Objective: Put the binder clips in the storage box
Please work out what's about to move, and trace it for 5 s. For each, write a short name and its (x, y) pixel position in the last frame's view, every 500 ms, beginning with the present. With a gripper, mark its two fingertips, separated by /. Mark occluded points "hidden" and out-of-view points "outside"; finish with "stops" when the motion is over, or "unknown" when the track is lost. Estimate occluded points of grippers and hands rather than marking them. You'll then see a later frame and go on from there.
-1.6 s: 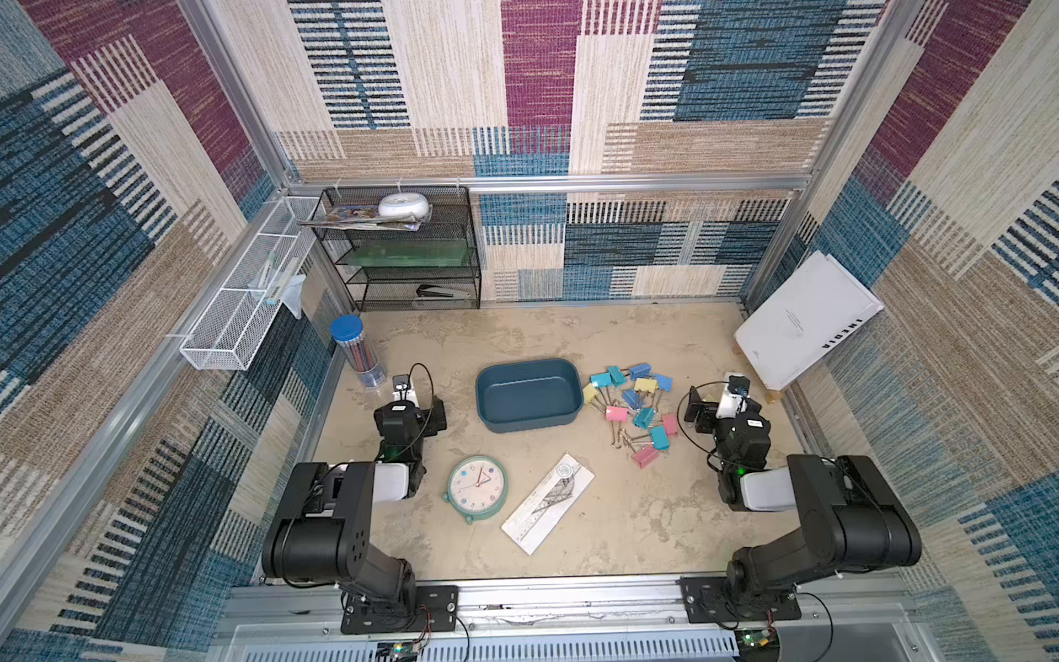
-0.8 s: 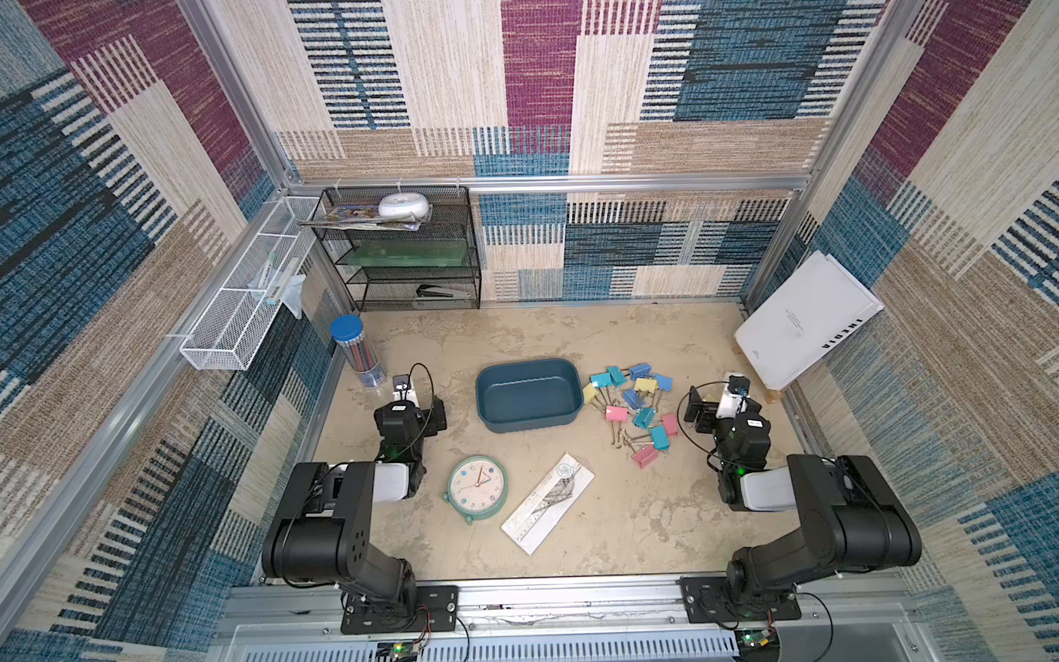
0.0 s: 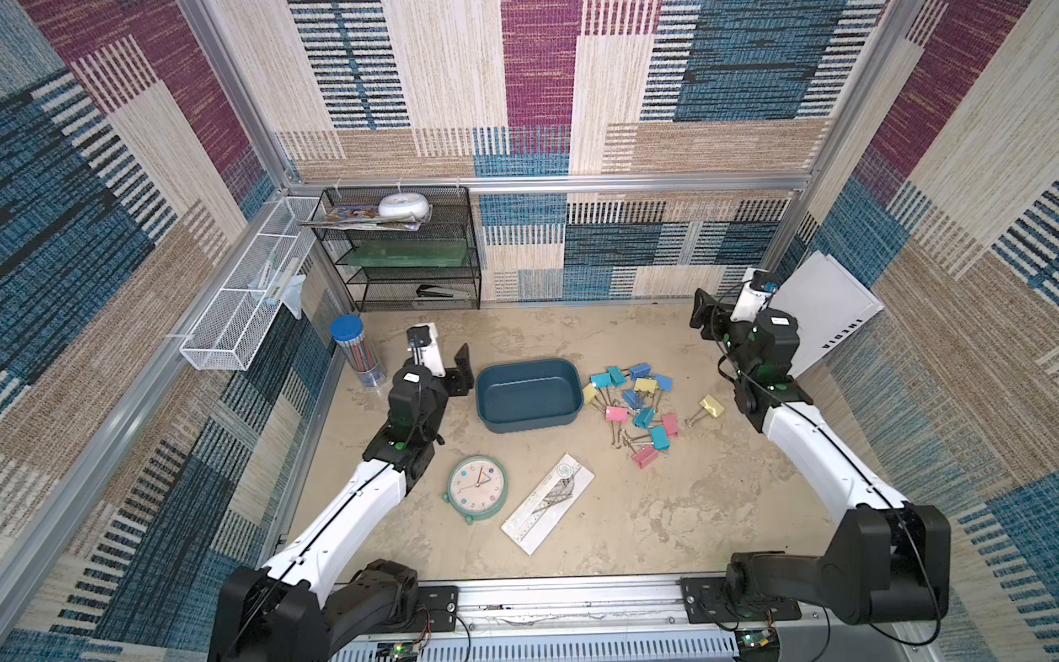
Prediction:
dark teal storage box: (528, 394) (528, 394) (528, 394) (527, 393) (526, 391) (526, 391) (527, 391) (530, 393) (535, 400) (543, 436) (554, 485)
round green clock: (477, 487) (477, 485) (477, 484) (454, 472) (399, 445) (389, 441) (384, 440) (384, 440) hidden (384, 440) (384, 440)
flat white printed packet: (548, 503) (543, 498) (538, 493) (512, 482) (455, 463) hidden (433, 453) stops
robot's left gripper: (435, 348)/(468, 346) (587, 500)/(605, 512) (586, 521)/(603, 531) (512, 504)/(532, 507) (438, 495)/(462, 487) (428, 477)/(450, 466) (440, 422)/(470, 411) (474, 405)/(493, 402) (485, 401)/(489, 400) (493, 452)/(497, 452) (496, 508)/(504, 506)
robot's right gripper: (699, 292)/(737, 298) (662, 387)/(688, 394) (649, 399)/(676, 406) (612, 392)/(638, 395) (587, 391)/(613, 392) (576, 397)/(602, 397) (563, 386)/(590, 384) (561, 386)/(584, 383) (573, 383)/(580, 383) (587, 412)/(595, 411) (598, 459)/(608, 458)

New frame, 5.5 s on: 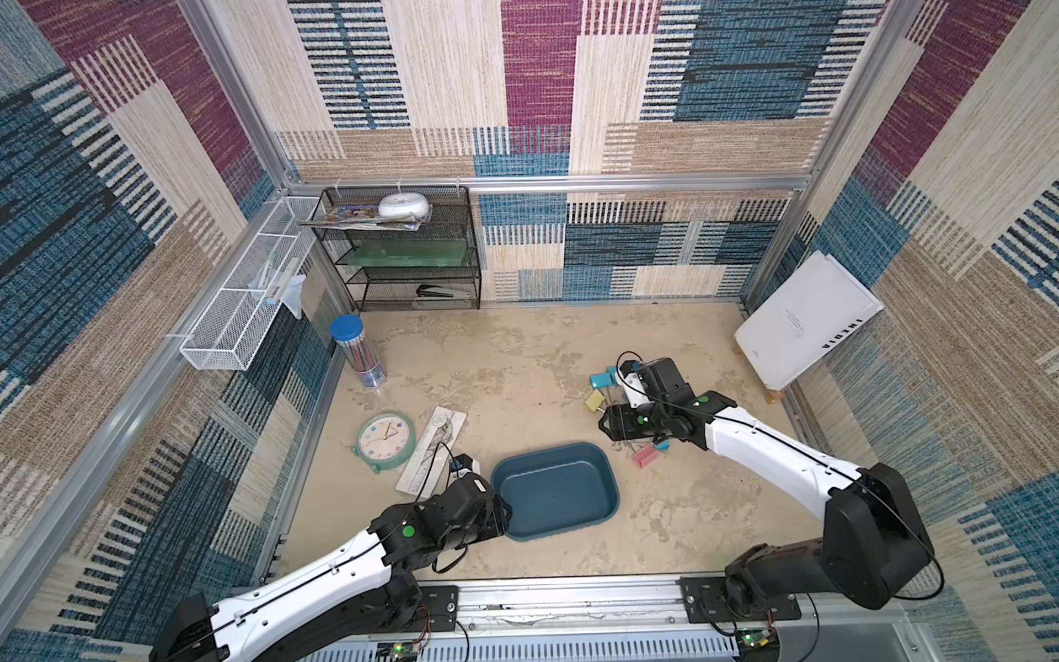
pink binder clip: hidden (620, 422) (620, 422) (620, 422) (620, 421) (619, 421) (620, 420) (622, 418) (625, 415) (619, 418) (585, 453)
robot's right gripper: (600, 425)/(627, 421) (604, 415)/(639, 417) (604, 420)/(637, 424) (608, 416)/(632, 419) (616, 416)/(633, 418) (609, 415)/(640, 420) (607, 415)/(639, 421) (609, 416)/(637, 423) (616, 418)/(638, 423) (612, 404)/(633, 407) (565, 455)/(586, 451)

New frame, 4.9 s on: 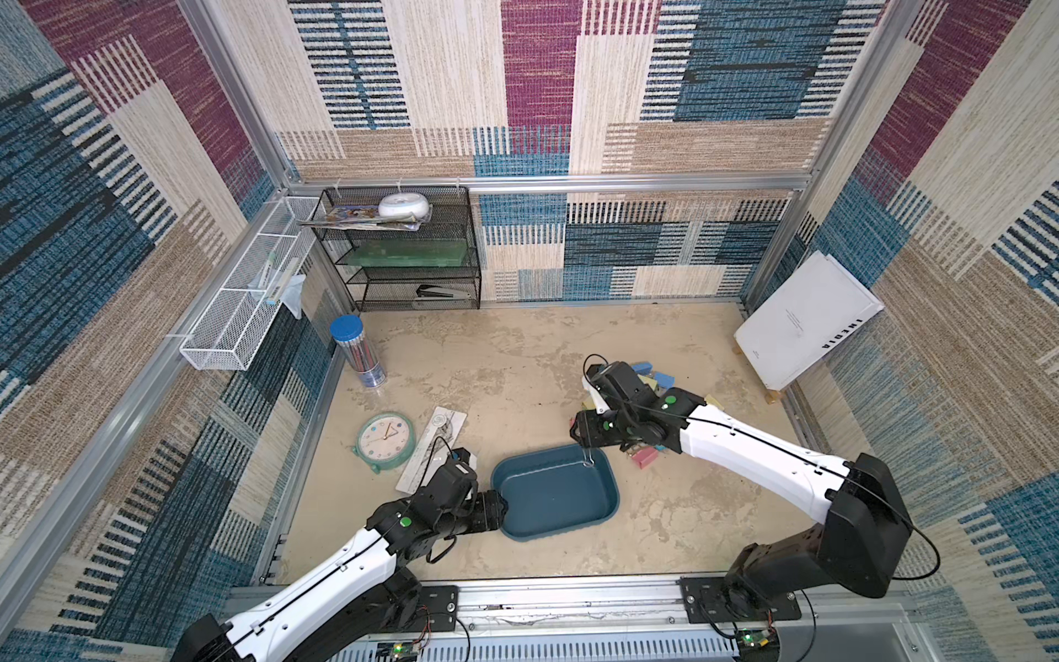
pink binder clip: (586, 444) (582, 492) (577, 483) stops
pink binder clip: (642, 452) hidden hidden hidden hidden hidden hidden hidden hidden (631, 448) (620, 445)
robot's right gripper: (572, 434)/(593, 431) (570, 484)/(591, 479) (565, 477)/(589, 471) (563, 455)/(594, 448) (628, 441)/(671, 437) (622, 462)/(661, 455) (618, 464)/(653, 458) (617, 461)/(654, 454) (617, 461)/(648, 453) (623, 463)/(643, 459) (619, 435)/(640, 431)

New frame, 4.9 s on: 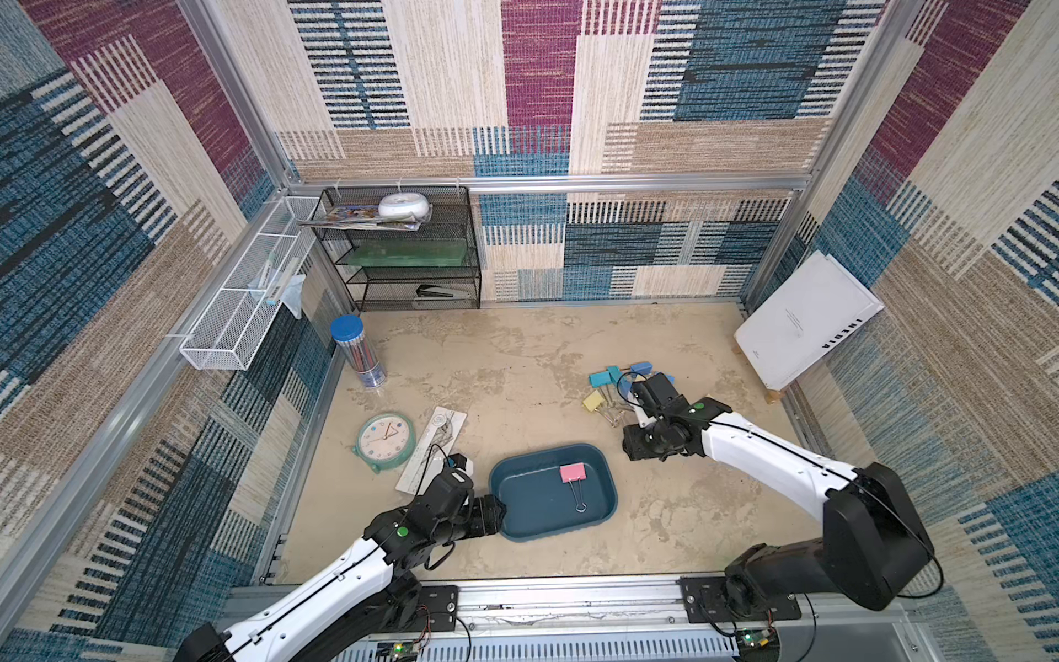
pink binder clip: (632, 437) (569, 475) (575, 494) (579, 506) stops
robot's right gripper: (625, 447)/(646, 444) (568, 486)/(586, 476) (570, 515)/(587, 501) (579, 494)/(608, 474) (682, 405)/(722, 417) (694, 400)/(728, 419) (700, 396)/(730, 413) (700, 398)/(728, 413) (701, 401)/(726, 414) (703, 402)/(719, 411) (700, 413)/(711, 419)

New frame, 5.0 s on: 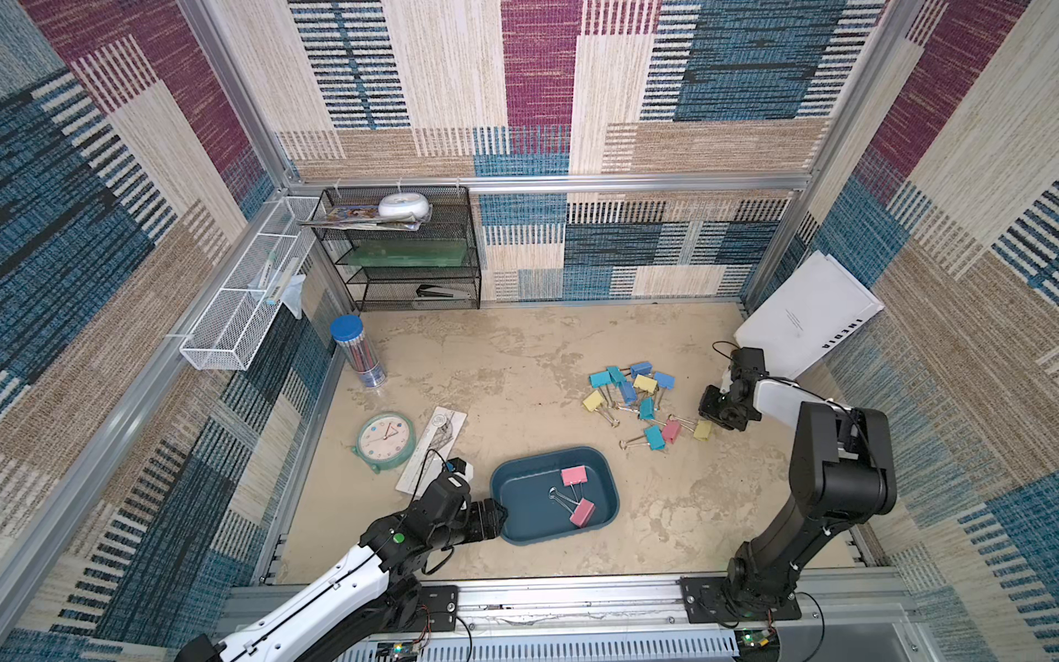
yellow binder clip: (697, 427) (697, 427) (697, 427) (693, 437) (690, 444) hidden hidden hidden hidden (579, 493) (579, 493)
robot's right gripper: (700, 413)/(711, 419) (695, 415)/(724, 426) (693, 411)/(699, 413) (693, 433)/(702, 438) (675, 435)/(703, 445) (667, 450)/(700, 455) (677, 454)/(702, 458) (671, 417)/(693, 421) (550, 482)/(569, 473) (563, 500)/(580, 486) (585, 511)/(600, 492)

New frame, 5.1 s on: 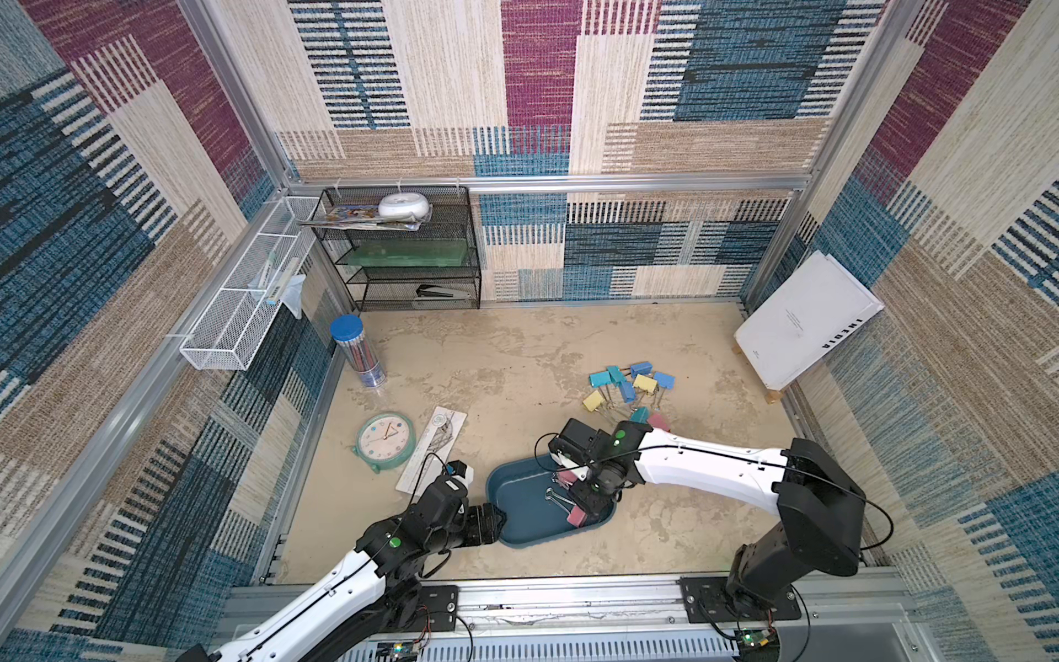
blue binder clip: (664, 386) hidden (664, 386) (664, 385) (665, 384) (668, 383) (677, 371) (616, 406) (559, 472) (539, 501) (536, 500)
robot's right gripper: (582, 505)/(601, 483) (639, 405)/(678, 405) (663, 374)/(697, 387) (657, 373)/(687, 385) (649, 375)/(678, 385) (654, 378)/(682, 385) (667, 380)/(686, 385) (611, 365)/(630, 363) (531, 477)/(543, 461) (524, 497)/(538, 473) (566, 401)/(594, 382)

